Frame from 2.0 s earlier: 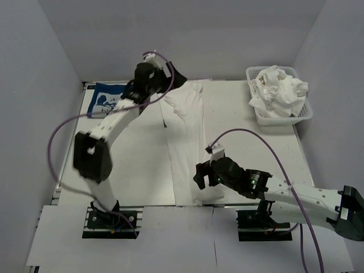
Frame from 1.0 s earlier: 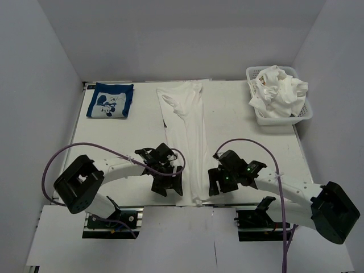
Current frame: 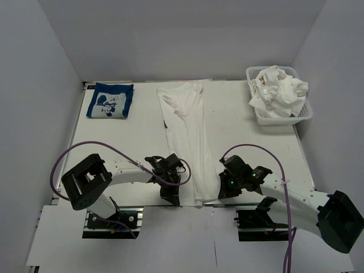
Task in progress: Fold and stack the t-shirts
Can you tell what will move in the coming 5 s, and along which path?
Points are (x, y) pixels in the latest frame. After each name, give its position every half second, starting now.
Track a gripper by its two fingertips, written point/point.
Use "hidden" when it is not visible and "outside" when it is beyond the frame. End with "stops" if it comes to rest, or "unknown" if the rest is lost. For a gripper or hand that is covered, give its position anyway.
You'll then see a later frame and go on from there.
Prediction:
white t-shirt with dark print: (188, 144) (188, 144) (186, 129) (186, 123) (185, 120) (185, 119) (185, 119) (183, 116) stops
robot's left gripper: (179, 205)/(179, 205) (175, 204)/(175, 204) (178, 167)/(178, 167) (173, 132)/(173, 132) (168, 123)/(168, 123) (158, 120)/(174, 115) (141, 144)/(158, 137) (140, 148)/(156, 140) (153, 151)/(169, 146) (170, 144)/(172, 143) (172, 146)/(172, 146)
robot's right gripper: (219, 198)/(219, 198) (219, 199)/(219, 199) (213, 159)/(213, 159) (205, 128)/(205, 128) (205, 117)/(205, 117) (196, 115)/(211, 115) (181, 124)/(195, 121) (174, 103)/(188, 103) (197, 118)/(212, 119) (201, 138)/(213, 139) (206, 143)/(206, 143)

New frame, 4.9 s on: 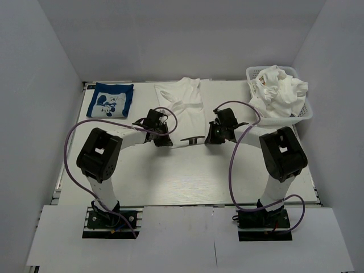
white t-shirt with dark print: (183, 114) (184, 127) (183, 131) (180, 127) (174, 123) (171, 123) (172, 123) (176, 150) (179, 161) (180, 161) (181, 157)
robot's left gripper: (172, 145)/(172, 145) (174, 153)/(174, 153) (170, 134)/(170, 134) (161, 118)/(161, 118) (152, 116)/(152, 116) (134, 114)/(147, 105) (157, 125)/(171, 118) (160, 154)/(175, 150) (148, 144)/(163, 140) (159, 145)/(159, 145) (158, 137)/(158, 137)
robot's right gripper: (206, 142)/(206, 142) (210, 147)/(210, 147) (207, 128)/(207, 128) (196, 101)/(196, 101) (187, 104)/(187, 104) (180, 100)/(194, 100) (174, 121)/(185, 120) (181, 161)/(192, 158) (187, 150)/(198, 147) (193, 146)/(193, 146) (201, 143)/(201, 143)

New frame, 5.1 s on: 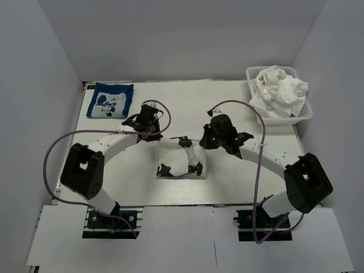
white t-shirt with dark print: (181, 157) (180, 152) (180, 152) (180, 150) (179, 146) (179, 143) (178, 141) (178, 139) (178, 139) (173, 133) (144, 106)
robot's left gripper: (158, 137)/(158, 137) (149, 132)/(165, 128) (155, 138)/(169, 136) (166, 133)/(166, 133) (160, 126)/(161, 126) (160, 127)/(160, 127) (144, 124)/(160, 120) (149, 134)/(165, 133) (167, 132)/(169, 132) (162, 118)/(164, 118) (134, 86)/(136, 86)
robot's right gripper: (201, 143)/(201, 143) (197, 140)/(203, 140) (196, 134)/(202, 134) (198, 137)/(198, 137) (199, 128)/(199, 128) (199, 129)/(199, 129) (192, 123)/(206, 123) (196, 128)/(211, 127) (201, 131)/(217, 130) (211, 130)/(227, 131) (219, 124)/(236, 125)

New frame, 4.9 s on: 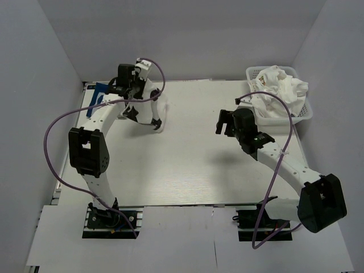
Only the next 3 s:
white t-shirt with dark print: (147, 108) (124, 93) (115, 91) (112, 97) stops
robot's left gripper: (141, 91)/(143, 92) (117, 75)/(119, 76) (105, 74)/(107, 75) (98, 90)/(100, 91) (84, 86)/(100, 87) (84, 96)/(100, 93) (114, 109)/(128, 102)

